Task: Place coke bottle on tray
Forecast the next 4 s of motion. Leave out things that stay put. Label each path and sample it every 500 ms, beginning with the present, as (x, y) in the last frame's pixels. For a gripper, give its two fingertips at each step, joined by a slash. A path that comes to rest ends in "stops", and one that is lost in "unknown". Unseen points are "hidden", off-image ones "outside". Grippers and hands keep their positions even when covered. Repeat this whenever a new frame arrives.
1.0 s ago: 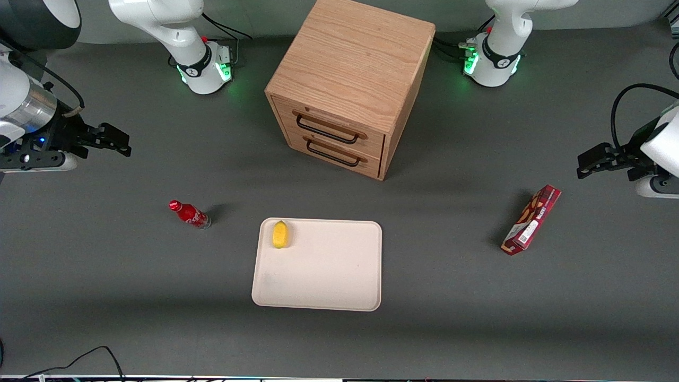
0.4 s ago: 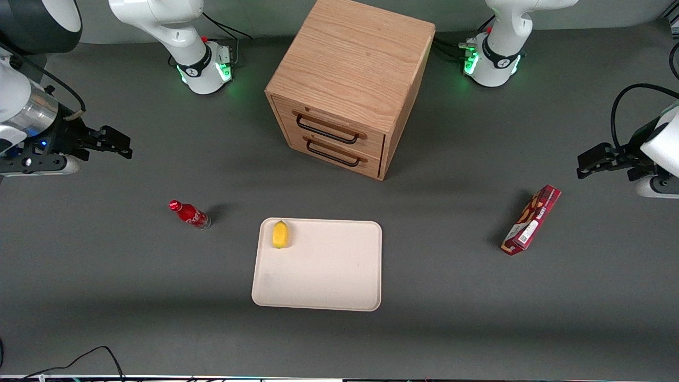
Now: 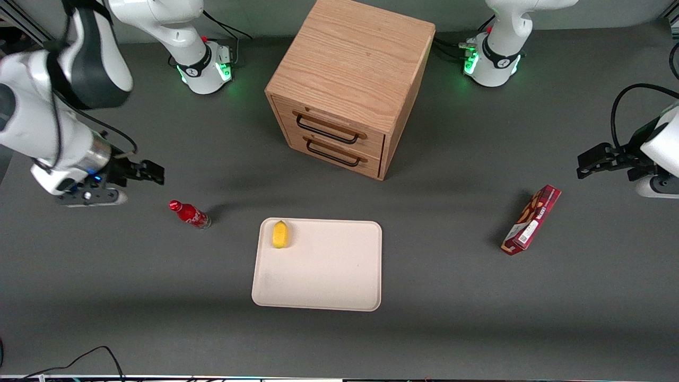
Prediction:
red coke bottle: (191, 214) (191, 214) (191, 214) (181, 207) (178, 206) (203, 226) (229, 247) (248, 270) (261, 280)
gripper: (127, 183)/(161, 181) (159, 201)/(188, 200) (169, 206)/(187, 204) (173, 205)/(182, 204) (108, 162)/(121, 161) (118, 185)/(132, 185) (204, 235)/(216, 237) (235, 261)/(246, 264) (248, 270)/(258, 273)

